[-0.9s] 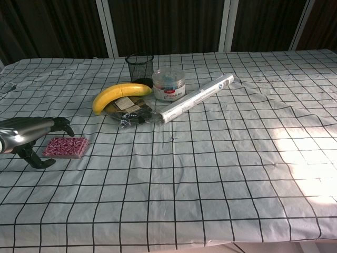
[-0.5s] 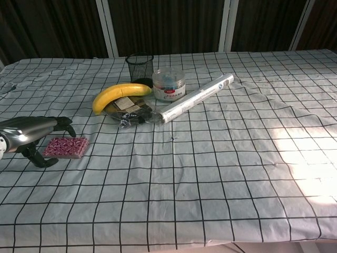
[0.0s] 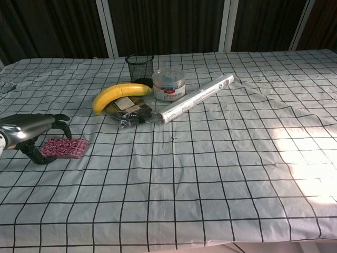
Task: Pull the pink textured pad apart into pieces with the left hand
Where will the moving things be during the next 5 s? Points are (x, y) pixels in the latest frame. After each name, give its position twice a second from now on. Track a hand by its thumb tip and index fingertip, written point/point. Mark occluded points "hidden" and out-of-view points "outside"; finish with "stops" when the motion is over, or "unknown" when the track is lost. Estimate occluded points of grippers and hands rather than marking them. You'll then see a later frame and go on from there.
pink patterned pad piece: (64, 147) (35, 137) (17, 153) (6, 162) stops
pink patterned pad piece: (64, 149) (64, 149) (64, 149) (64, 149) (64, 149) (64, 149) (64, 149) (64, 150) (54, 145) (38, 172) (39, 185)
left robot hand: (56, 157)/(70, 139) (29, 149)/(45, 126) (11, 164)/(25, 139) (3, 169)/(19, 137) (24, 162)/(46, 124) (46, 164)/(64, 134) (53, 161)/(68, 139) (54, 161)/(67, 141) (45, 156)/(59, 135) (26, 185)/(47, 159) (20, 197)/(50, 152)

